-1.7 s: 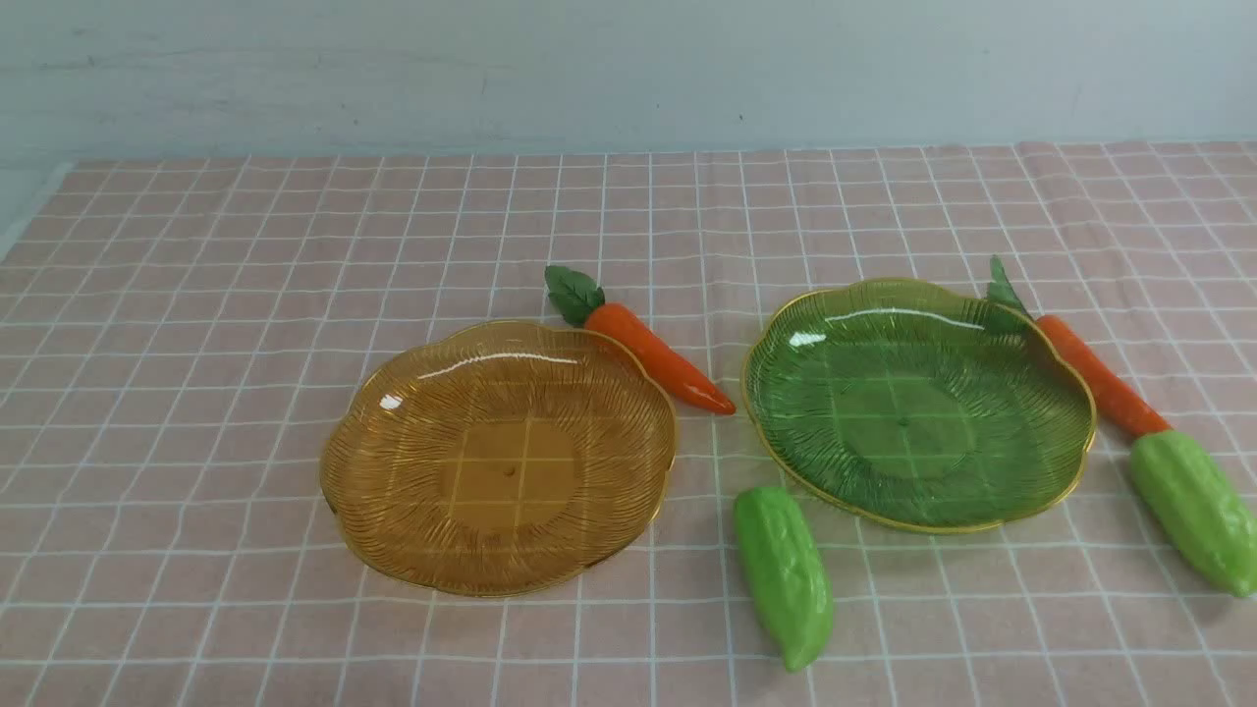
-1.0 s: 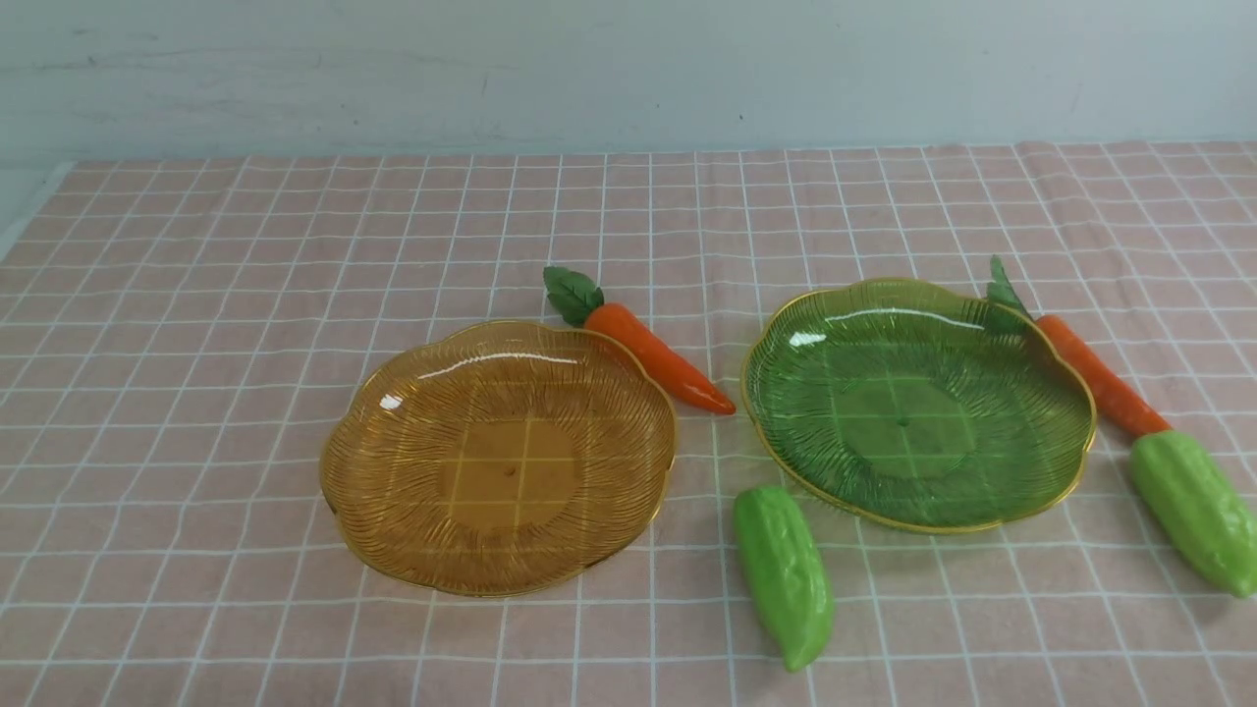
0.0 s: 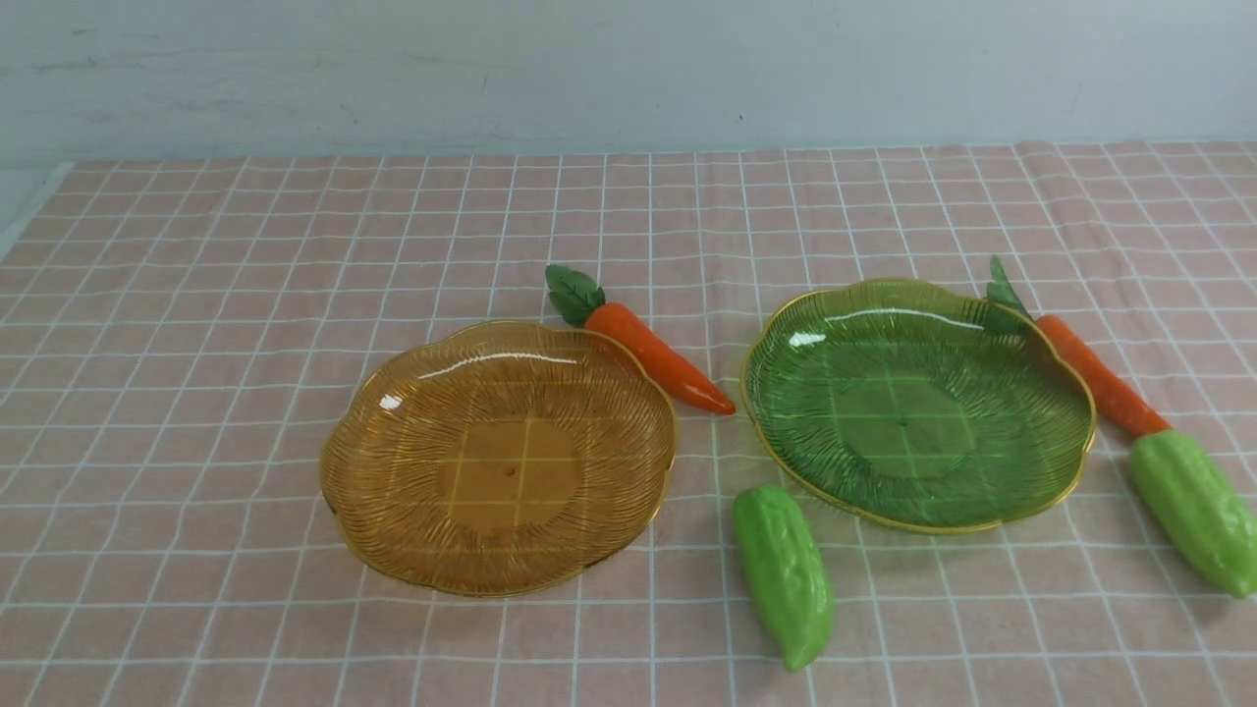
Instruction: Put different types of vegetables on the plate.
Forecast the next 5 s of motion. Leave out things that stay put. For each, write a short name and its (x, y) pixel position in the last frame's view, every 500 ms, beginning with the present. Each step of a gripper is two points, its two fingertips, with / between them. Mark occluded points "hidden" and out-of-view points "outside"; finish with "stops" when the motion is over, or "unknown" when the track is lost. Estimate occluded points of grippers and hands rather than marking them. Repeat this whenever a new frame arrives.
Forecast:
green bitter gourd: (1194, 511) (1194, 511) (1194, 511) (1194, 511) (1194, 511) (1199, 511) (1085, 468) (975, 421) (1001, 399) stops
orange carrot: (1090, 367) (1090, 367) (1090, 367) (1090, 367) (1090, 367) (1090, 367) (1090, 367) (1090, 367) (1090, 367) (1090, 367) (1105, 316)
robot's right gripper: outside outside outside (1220, 470)/outside (1173, 494)/outside (1168, 523)/(1242, 521) (972, 344)/(1034, 346) (975, 378)/(1056, 365) (1150, 370)/(1229, 352) (1120, 424)/(1191, 406) (1117, 433)/(1156, 426)

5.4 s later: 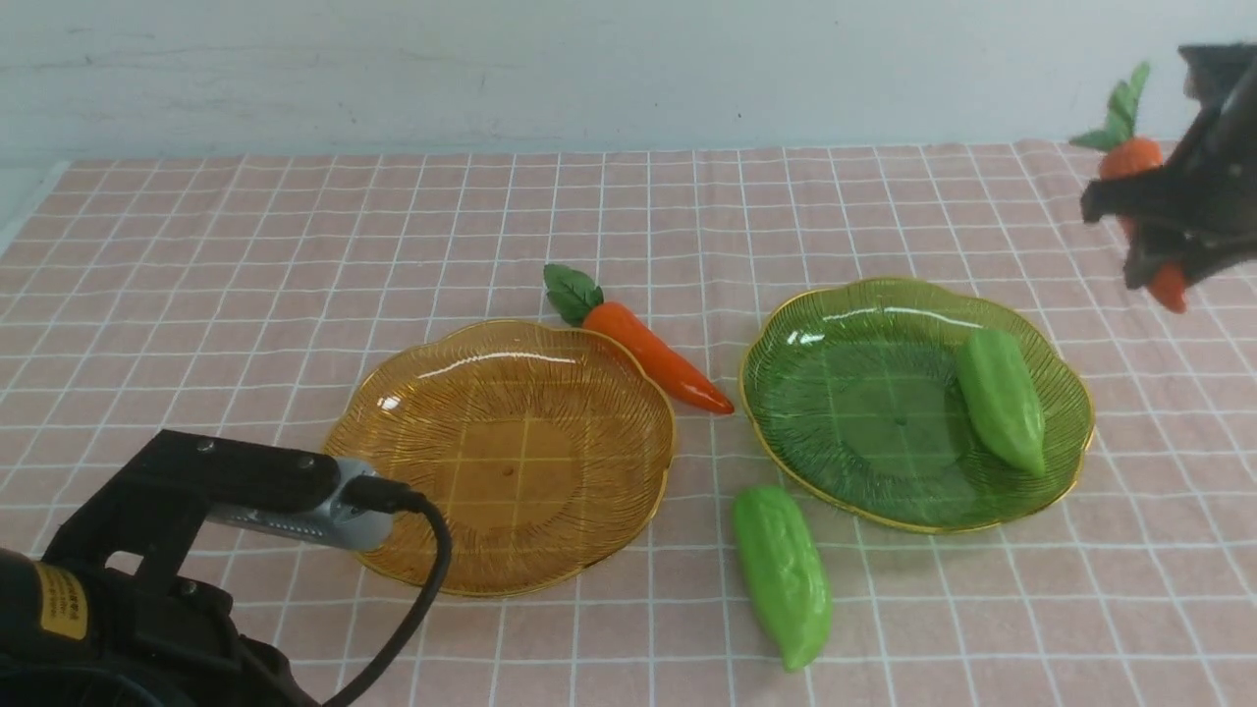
orange carrot: (1141, 194) (714, 370) (458, 475) hidden hidden (448, 487) stops
green bitter gourd: (784, 573) (784, 573) (784, 573) (784, 573) (784, 573) (784, 573) (774, 562) (770, 554) (729, 510) (817, 414) (905, 411)
robot's left gripper: outside outside outside (361, 676)/(361, 676) (611, 664)/(611, 664) (785, 603)/(826, 618) (729, 585)/(839, 619) (754, 607)/(823, 625) (703, 577)/(754, 593) (874, 397)/(932, 408) (874, 415)/(954, 422)
robot's right gripper: (1133, 291)/(1170, 291) (603, 365)/(634, 362) (552, 435)/(626, 402) (1005, 354)/(1005, 354) outside outside stops

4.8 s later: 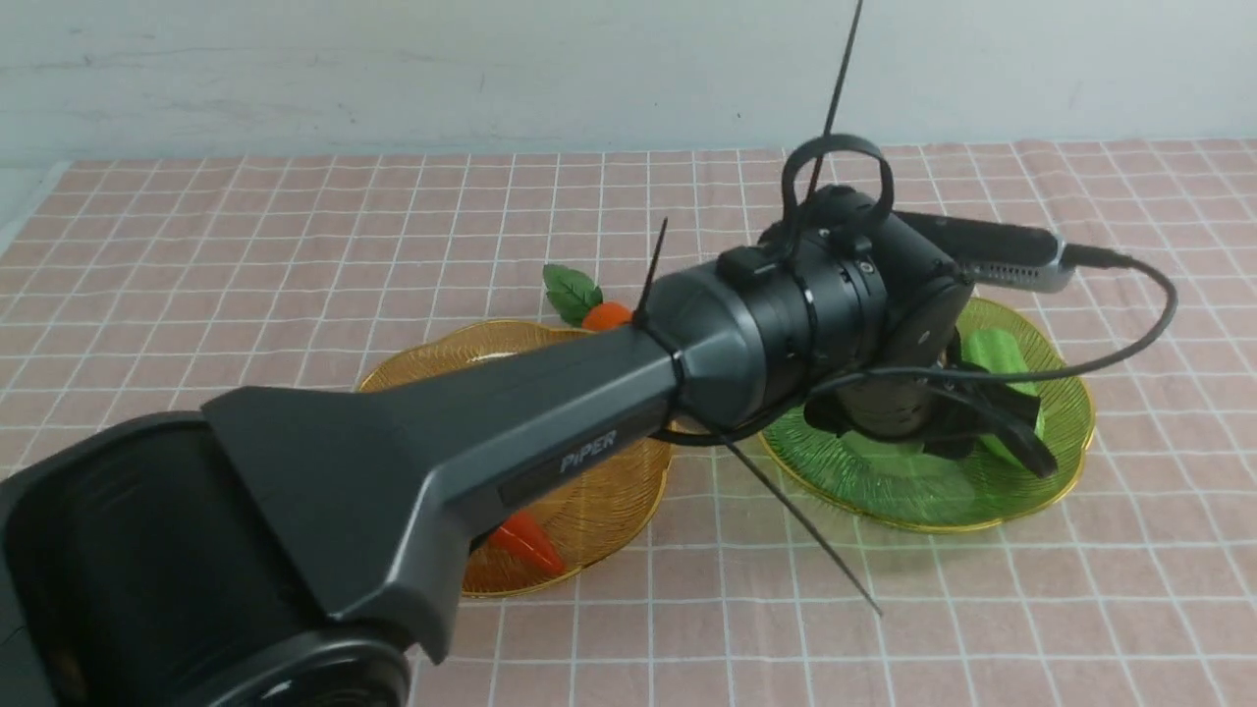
green bitter gourd: (888, 393) (931, 438) stops
orange carrot: (636, 342) (636, 342) (636, 342) (636, 342) (637, 344) (640, 350) (573, 278) (517, 252) (511, 414) (507, 470) (505, 462)
robot's left gripper: (894, 433)/(959, 444) (834, 381)/(918, 385) (603, 239)/(655, 229) (597, 313)/(662, 298) (608, 337)/(667, 322) (634, 261)/(661, 253) (520, 161)/(554, 163) (522, 384)/(572, 385) (533, 344)/(556, 346) (349, 366)/(349, 366) (131, 555)/(131, 555)

